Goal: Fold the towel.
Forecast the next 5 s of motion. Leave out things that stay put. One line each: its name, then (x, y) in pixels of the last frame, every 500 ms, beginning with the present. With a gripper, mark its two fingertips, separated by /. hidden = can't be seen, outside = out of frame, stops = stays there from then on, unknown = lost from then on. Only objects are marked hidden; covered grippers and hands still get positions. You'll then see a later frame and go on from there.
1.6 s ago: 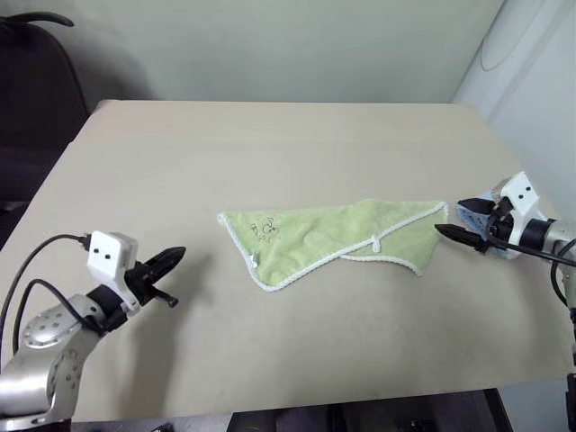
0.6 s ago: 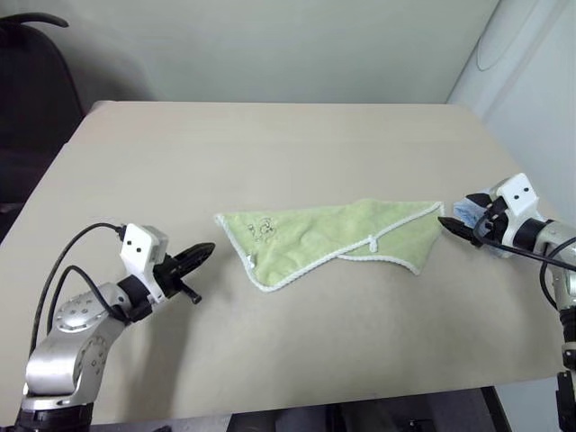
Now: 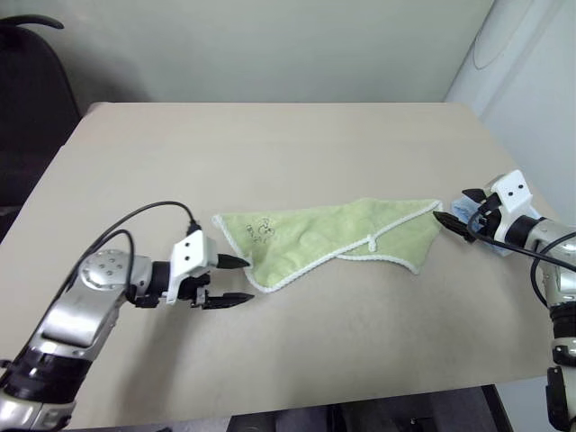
green towel with white trim: (329, 238) (331, 236) (332, 234) (333, 233) (333, 232) (333, 232) (331, 214) (329, 192) (310, 170) (299, 181) (301, 240)
left gripper: (250, 265)/(255, 296) (261, 261)/(265, 283) (273, 258)/(275, 270) (281, 254)/(283, 258) (279, 247)/(282, 252) (277, 253)/(279, 257) (257, 203)/(259, 207) (231, 141)/(234, 145) (195, 128)/(197, 132) (176, 169)/(178, 172) (183, 246)/(186, 249)
right gripper: (462, 191)/(432, 212) (456, 192)/(430, 209) (450, 194)/(429, 206) (445, 196)/(429, 206) (447, 198)/(436, 213) (433, 202)/(427, 211) (438, 180)/(435, 184) (447, 151)/(445, 154) (452, 135)/(451, 139) (450, 158)/(450, 162) (427, 215)/(426, 218)

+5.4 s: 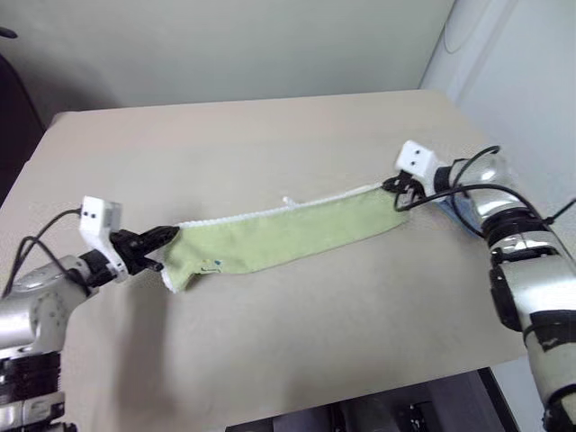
left gripper: (177, 227)/(179, 229) (177, 231)/(200, 239) (195, 203)/(223, 222) (242, 211)/(264, 241) (255, 227)/(275, 259) (220, 233)/(245, 259) (214, 232)/(242, 256) (208, 232)/(238, 253) (191, 244)/(222, 256) (190, 264)/(210, 264) (210, 265)/(213, 261)
right gripper: (383, 184)/(382, 187) (386, 179)/(378, 193) (403, 196)/(398, 197) (406, 210)/(400, 203) (388, 211)/(378, 198) (390, 204)/(387, 202) (358, 208)/(353, 214) (326, 211)/(319, 226) (314, 213)/(308, 224) (309, 219)/(308, 221) (309, 201)/(308, 204)

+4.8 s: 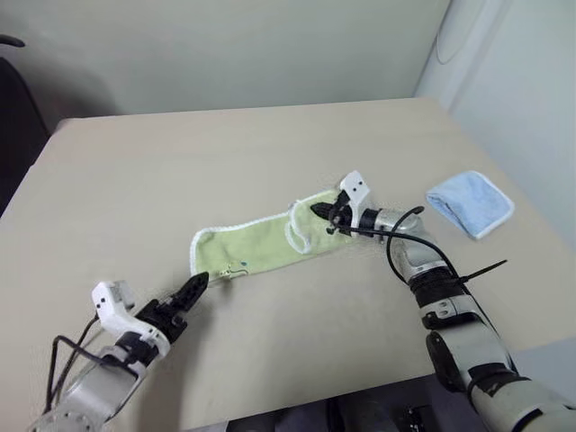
green towel with white trim: (277, 237) (290, 238) (294, 228) (321, 220) (325, 224) (327, 225) (330, 225) (331, 225) (337, 225) (342, 223) (155, 192)
left gripper: (203, 277)/(207, 273) (220, 247)/(222, 243) (221, 220)/(224, 218) (314, 199)/(316, 196) (358, 206)/(359, 202) (319, 207)/(321, 207) (313, 223)/(315, 226) (285, 222)/(289, 217) (306, 220)/(310, 215) (320, 217)/(323, 214) (136, 188)/(138, 185)
right gripper: (311, 206)/(311, 209) (304, 193)/(303, 196) (324, 174)/(324, 177) (364, 161)/(364, 163) (386, 162)/(386, 165) (352, 184)/(351, 186) (341, 216)/(340, 219) (360, 191)/(359, 194) (363, 184)/(362, 187) (368, 181)/(367, 184) (374, 175)/(373, 177)

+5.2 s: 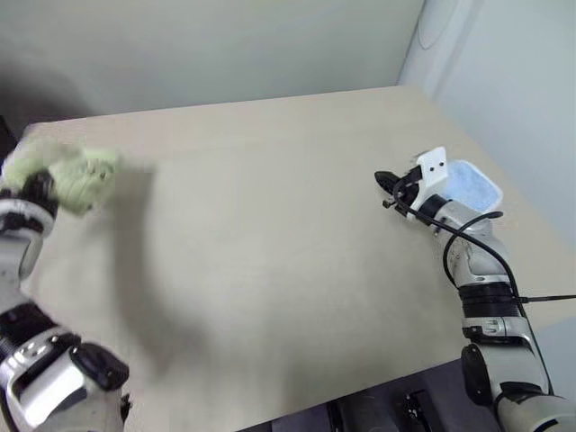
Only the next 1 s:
green towel with white trim: (61, 176) (75, 231) (69, 232)
left gripper: (44, 175)/(46, 171) (72, 247)/(73, 244) (18, 272)/(15, 266)
right gripper: (375, 172)/(374, 175) (364, 172)/(363, 175) (364, 181)/(363, 184)

